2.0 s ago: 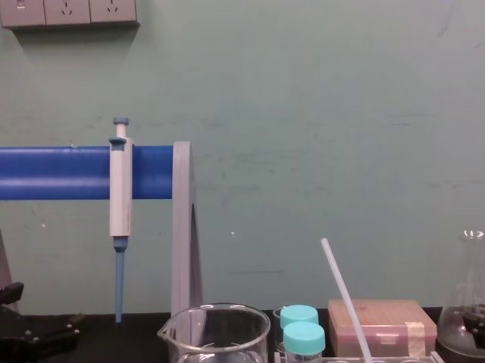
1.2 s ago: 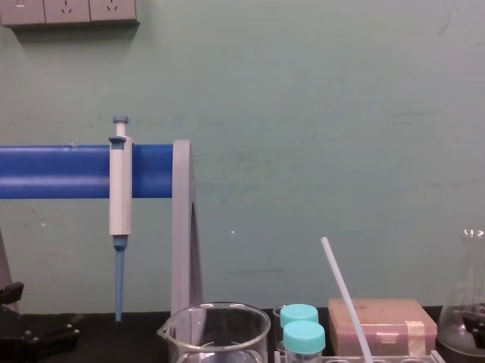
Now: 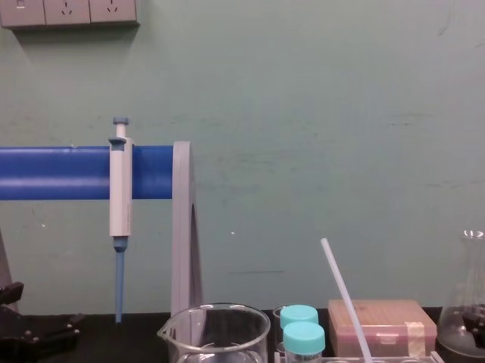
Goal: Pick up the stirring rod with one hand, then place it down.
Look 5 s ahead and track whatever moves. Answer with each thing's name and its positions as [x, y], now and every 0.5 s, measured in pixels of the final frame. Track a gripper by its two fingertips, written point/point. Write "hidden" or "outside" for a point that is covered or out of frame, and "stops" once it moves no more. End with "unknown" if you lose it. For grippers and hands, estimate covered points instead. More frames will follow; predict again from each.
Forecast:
white translucent stirring rod: [361, 339] [361, 339] [361, 339] [361, 339] [361, 339] [361, 339] [360, 322] [358, 294] [381, 234] [431, 158] [436, 164]
right black gripper: [464, 319]/[483, 312] [396, 251]/[439, 247] [334, 248]/[385, 244] [302, 272]/[352, 266] [300, 275]/[341, 270] [311, 273]/[330, 271] [317, 255]/[326, 254] [318, 227]/[327, 224] [349, 168]/[358, 164] [408, 93]/[417, 92] [413, 99]/[421, 98]

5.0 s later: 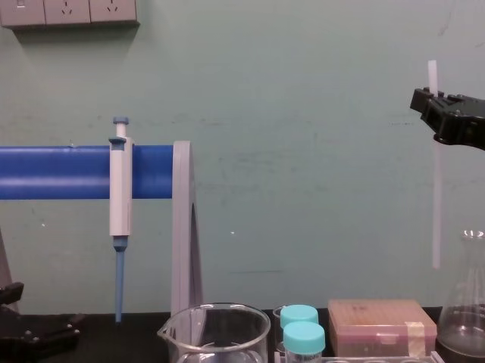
white translucent stirring rod: [436, 164] [437, 166] [436, 169] [434, 172] [431, 172] [428, 176] [402, 206] [384, 258] [376, 291] [376, 320] [373, 325]
right black gripper: [413, 99]/[421, 98] [414, 101]/[422, 99] [412, 104]/[421, 102] [409, 106]/[418, 104] [406, 106]/[415, 104] [404, 109]/[412, 107] [377, 131]/[385, 131] [355, 185]/[362, 183] [345, 220]/[352, 217] [343, 250]/[350, 247] [339, 255]/[350, 252]

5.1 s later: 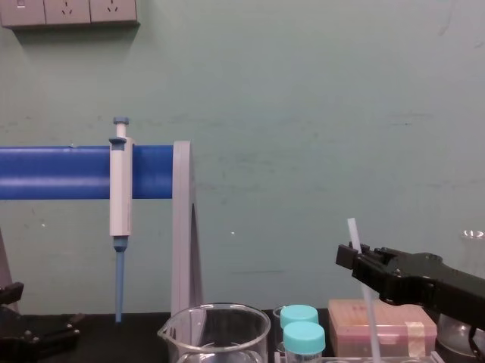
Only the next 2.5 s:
white translucent stirring rod: [372, 325] [356, 337] stops
right black gripper: [339, 255]/[349, 252] [329, 254]/[359, 245] [350, 250]/[397, 240] [415, 266]/[473, 263] [417, 272]/[475, 268] [419, 276]/[477, 271]

